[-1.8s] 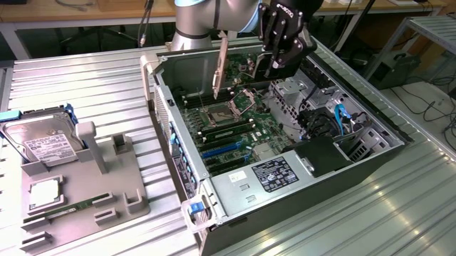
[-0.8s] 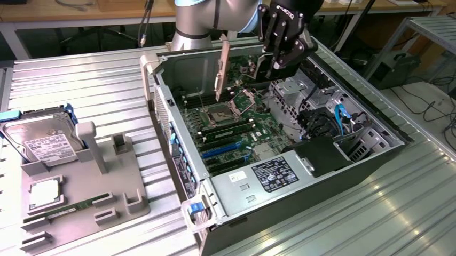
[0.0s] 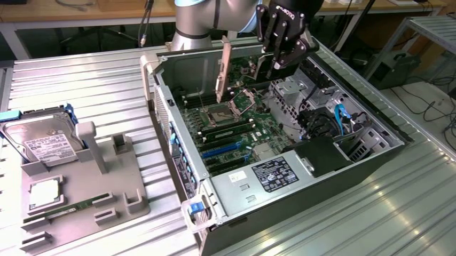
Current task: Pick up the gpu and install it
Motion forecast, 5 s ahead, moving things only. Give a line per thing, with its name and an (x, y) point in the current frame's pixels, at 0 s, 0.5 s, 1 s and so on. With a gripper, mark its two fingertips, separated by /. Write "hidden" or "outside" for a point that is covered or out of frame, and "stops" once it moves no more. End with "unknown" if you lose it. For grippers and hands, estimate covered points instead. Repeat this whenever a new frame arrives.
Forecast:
green graphics card with black fan: (258, 68) (258, 68) (258, 69) (258, 70) (257, 72) (256, 74) (255, 76) (255, 77) (254, 78) stops
gripper: (266, 70)/(271, 76) (265, 70)/(271, 76) (265, 70)/(271, 76) (265, 70)/(271, 76) (264, 73)/(270, 79) (263, 76)/(269, 82) (263, 77)/(268, 83) (263, 78)/(268, 84) (262, 79)/(268, 85) stops

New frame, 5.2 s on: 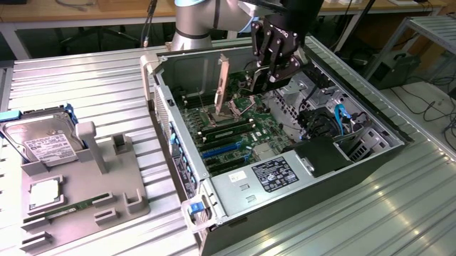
green graphics card with black fan: (253, 82) (252, 83) (251, 86) (249, 88) (246, 97) (241, 105) (237, 111) (235, 114) (234, 117) stops
gripper: (261, 82)/(267, 88) (261, 83)/(266, 89) (261, 84)/(266, 90) (260, 87)/(265, 93) (257, 96)/(261, 102) (251, 107)/(255, 113) (248, 109)/(252, 115) (246, 113)/(250, 119) (246, 115)/(249, 121) stops

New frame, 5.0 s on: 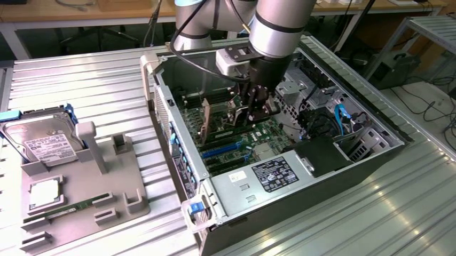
gripper: (244, 118)/(248, 124) (244, 118)/(247, 124) (243, 119)/(247, 125) (242, 120)/(246, 126) (241, 121)/(244, 127) (240, 122)/(244, 128) (240, 122)/(243, 128) (239, 123)/(243, 129) stops

